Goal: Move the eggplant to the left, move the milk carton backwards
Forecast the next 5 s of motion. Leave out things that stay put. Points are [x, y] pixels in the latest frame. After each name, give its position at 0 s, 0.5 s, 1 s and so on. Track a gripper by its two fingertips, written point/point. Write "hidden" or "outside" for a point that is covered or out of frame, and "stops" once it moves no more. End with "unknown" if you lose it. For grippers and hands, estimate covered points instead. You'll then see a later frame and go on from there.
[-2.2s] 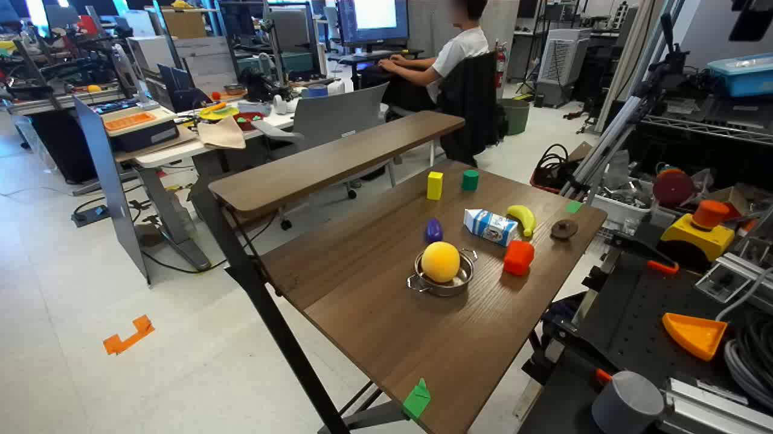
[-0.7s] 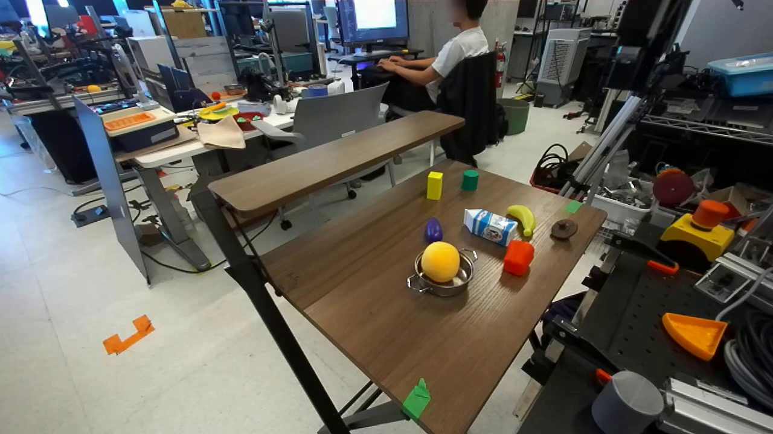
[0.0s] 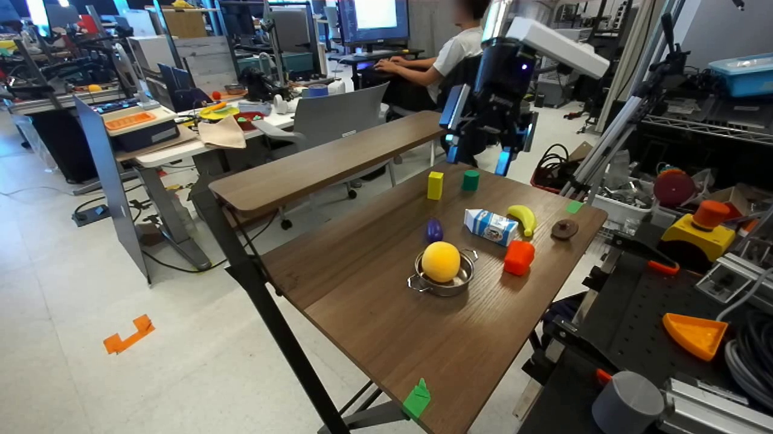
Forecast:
purple toy eggplant: [434, 231] [434, 231] [434, 231] [434, 231] [432, 231] [419, 228] [399, 228] [380, 235] [374, 248] [379, 258] [386, 258]
gripper: [499, 175]/[455, 166] [460, 202]/[414, 195] [453, 223]/[409, 220] [453, 226]/[411, 225] [444, 232]/[415, 232] [430, 230]/[415, 230] [410, 229]/[395, 231] [387, 235]/[370, 237] [385, 254]/[368, 258] [391, 256]/[367, 263] [399, 246]/[354, 259]

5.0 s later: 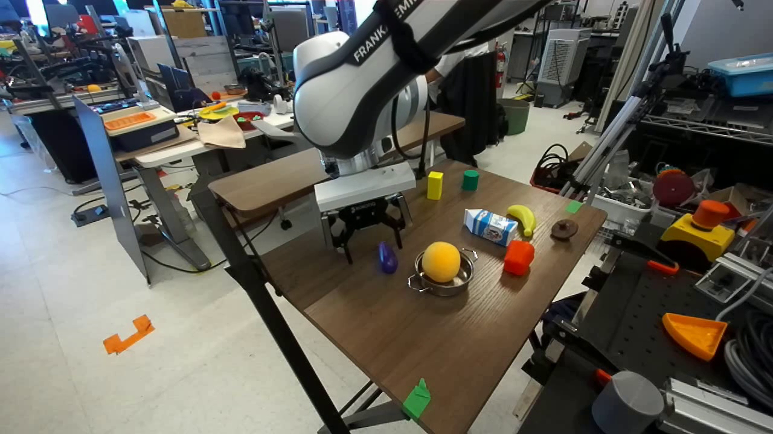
blue and white milk carton: [490, 227] [490, 227] [490, 227] [490, 227] [491, 226] [496, 226] [492, 234] [495, 232] [487, 223] [471, 203] [439, 193]
gripper: [399, 246]/[354, 259] [400, 224]/[356, 234] [450, 210]/[407, 219] [495, 205]/[452, 213] [525, 205]/[483, 217] [531, 194]/[500, 216] [508, 213]/[488, 240] [505, 224]/[490, 248] [490, 221]/[482, 233] [474, 202]/[463, 212] [442, 191]/[427, 198]

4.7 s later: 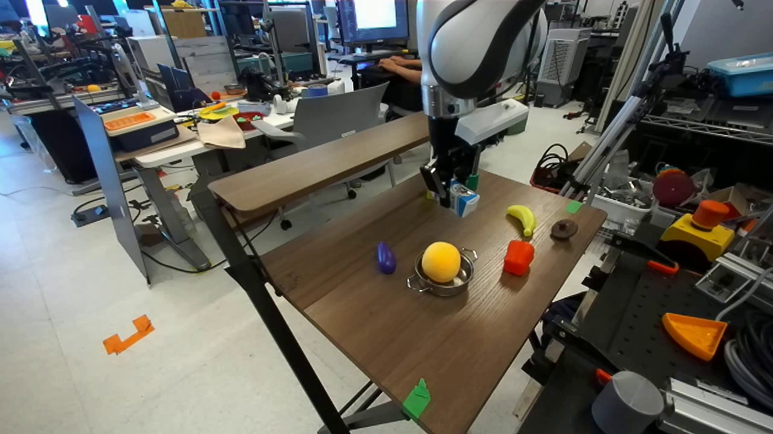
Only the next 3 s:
blue and white milk carton: [458, 197] [424, 191] [409, 203] [407, 207] [404, 212] stops
gripper: [460, 196]/[447, 205] [430, 191]/[415, 198] [417, 201]/[402, 209] [413, 213]/[398, 220] [417, 209]/[390, 222] [421, 195]/[388, 211] [442, 184]/[409, 202]

